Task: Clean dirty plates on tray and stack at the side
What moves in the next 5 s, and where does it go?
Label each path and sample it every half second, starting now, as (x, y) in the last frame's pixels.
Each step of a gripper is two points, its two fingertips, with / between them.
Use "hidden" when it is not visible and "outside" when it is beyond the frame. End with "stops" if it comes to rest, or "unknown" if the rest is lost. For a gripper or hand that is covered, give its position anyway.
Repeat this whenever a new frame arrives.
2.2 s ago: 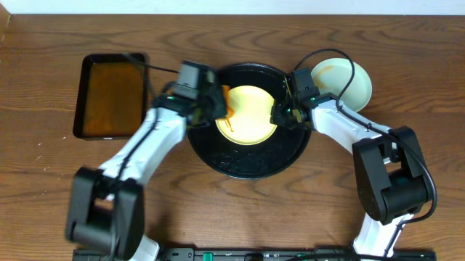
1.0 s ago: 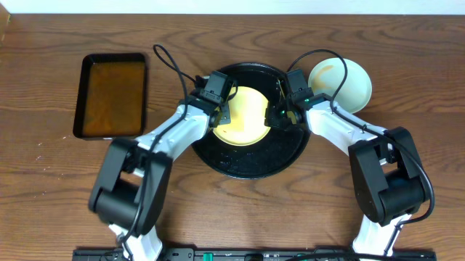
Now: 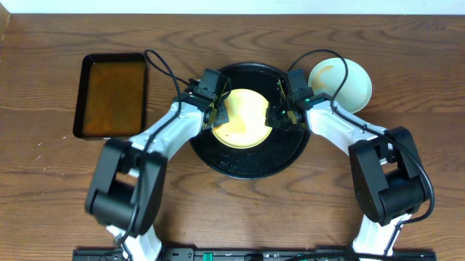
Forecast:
yellow plate: (242, 118) (247, 119) (254, 97) (258, 96) (262, 95) (253, 101) (243, 110) (240, 111) stops
orange and green sponge: (219, 114) hidden (153, 103) (154, 103) (155, 103) (172, 103) (210, 106) (225, 110) (222, 115) (229, 118) (230, 118)
robot's left gripper: (212, 117)/(213, 116) (170, 88)/(171, 87) (148, 102)/(149, 101) (150, 103)/(151, 103) (150, 104)/(151, 103) (163, 104)/(164, 103) (205, 108)/(206, 108) (234, 120)/(235, 120) (214, 123)/(215, 123) (220, 108)/(221, 108) (227, 122)/(228, 122)
robot's right gripper: (272, 119)/(272, 119) (279, 118)/(279, 118) (284, 85)/(284, 85) (281, 66)/(281, 66) (285, 79)/(285, 79) (284, 98)/(284, 98) (274, 109)/(274, 109) (270, 111)/(270, 111) stops

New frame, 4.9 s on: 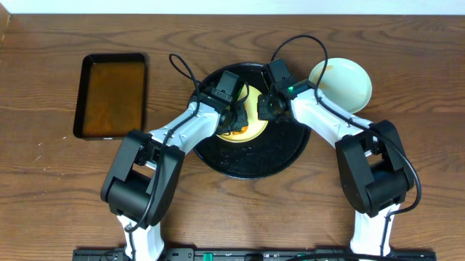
yellow plate: (238, 112) (238, 112) (239, 112) (239, 112) (239, 112) (239, 112) (249, 89) (266, 77) (302, 103) (307, 108) (307, 108)
orange and green sponge: (238, 120) (198, 110) (159, 101) (142, 97) stops
robot's left gripper: (235, 122)/(236, 122) (197, 103)/(198, 103) (150, 99)/(151, 98) (138, 100)/(139, 99) stops
robot's right gripper: (269, 111)/(269, 111) (266, 112)/(266, 112) (277, 93)/(277, 93) (263, 84)/(280, 80) (256, 103)/(274, 101) (261, 105)/(273, 103) (274, 101)/(274, 101) (274, 61)/(274, 61) (269, 55)/(269, 55) (287, 89)/(310, 85) (328, 117)/(354, 125)

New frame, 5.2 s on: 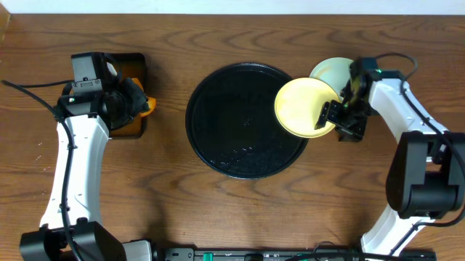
yellow plate: (307, 108) (307, 108) (307, 108) (316, 93) (340, 74) (350, 79) (341, 86) stops
orange and green sponge: (144, 99) (144, 99) (144, 99) (144, 99) (144, 99) (140, 93) (134, 86) hidden (103, 113) (103, 113) hidden
robot's left gripper: (139, 101)/(140, 100) (139, 101)/(140, 100) (139, 101)/(140, 100) (139, 101)/(140, 100) (139, 101)/(140, 100) (139, 101)/(140, 100) (121, 81)/(122, 80) (103, 96)/(110, 89) (96, 92)/(115, 75) (99, 112)/(123, 92) (100, 114)/(124, 93)
robot's right gripper: (316, 127)/(339, 138) (322, 123)/(336, 134) (318, 121)/(323, 127) (321, 115)/(321, 115) (366, 93)/(366, 93) (368, 88)/(378, 102) (308, 92)/(328, 100) (252, 114)/(279, 113) (258, 117)/(287, 114) (307, 152)/(348, 148) (321, 166)/(366, 164)

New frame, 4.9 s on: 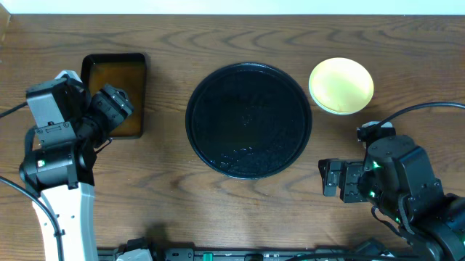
robot's left gripper: (100, 114)/(124, 93) (100, 114)/(124, 93) (100, 114)/(125, 93) (100, 114)/(125, 93) (100, 114)/(125, 93) (100, 114)/(125, 94) (136, 147)/(164, 140) (138, 157)/(166, 153) (134, 152)/(163, 149) stops
robot's right gripper: (320, 164)/(365, 162) (324, 167)/(368, 168) (339, 154)/(376, 154) (352, 143)/(390, 148) (357, 144)/(396, 151) stops

